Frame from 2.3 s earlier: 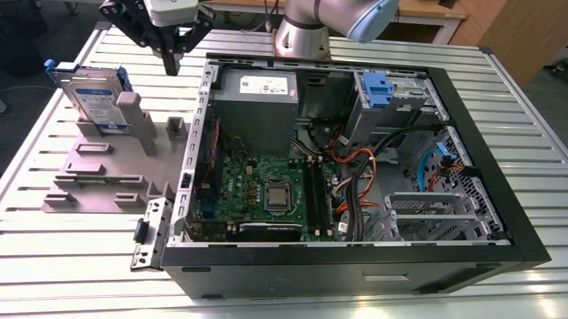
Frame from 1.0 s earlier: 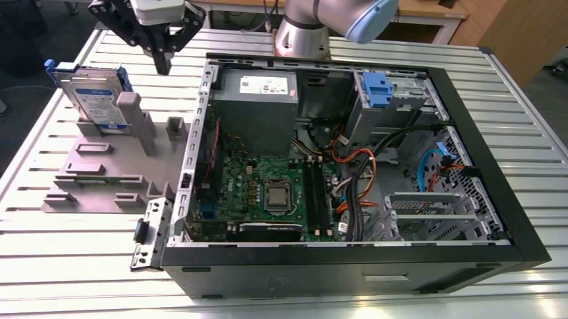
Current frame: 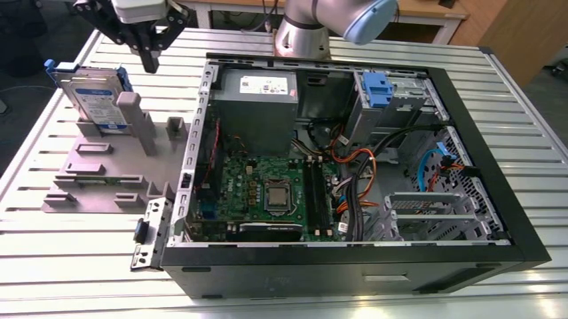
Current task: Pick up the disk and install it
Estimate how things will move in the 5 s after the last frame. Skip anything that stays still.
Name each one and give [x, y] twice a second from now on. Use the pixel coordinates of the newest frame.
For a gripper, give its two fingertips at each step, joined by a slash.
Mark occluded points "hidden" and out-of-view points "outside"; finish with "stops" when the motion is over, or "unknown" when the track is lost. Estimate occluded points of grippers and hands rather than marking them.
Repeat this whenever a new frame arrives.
gripper: [155, 69]/[155, 69] [149, 69]/[149, 69] [149, 69]/[148, 69] [149, 69]/[148, 69] [147, 69]/[146, 68] [141, 67]/[141, 67] [134, 65]/[134, 65] [127, 64]/[126, 64] [118, 62]/[118, 62] [109, 62]/[109, 62] [100, 60]/[99, 60]

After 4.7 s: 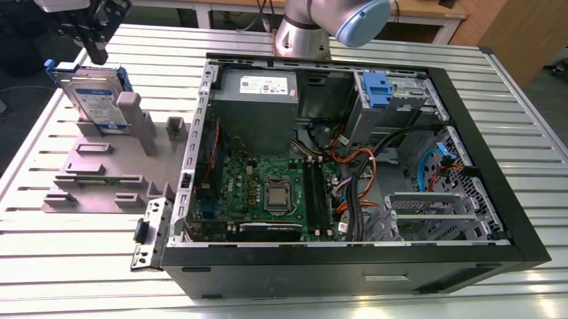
gripper: [106, 61]/[105, 61] [96, 60]/[96, 60] [89, 59]/[89, 59] [83, 59]/[83, 59] [77, 58]/[77, 58] [71, 56]/[71, 56] [66, 55]/[65, 55] stops

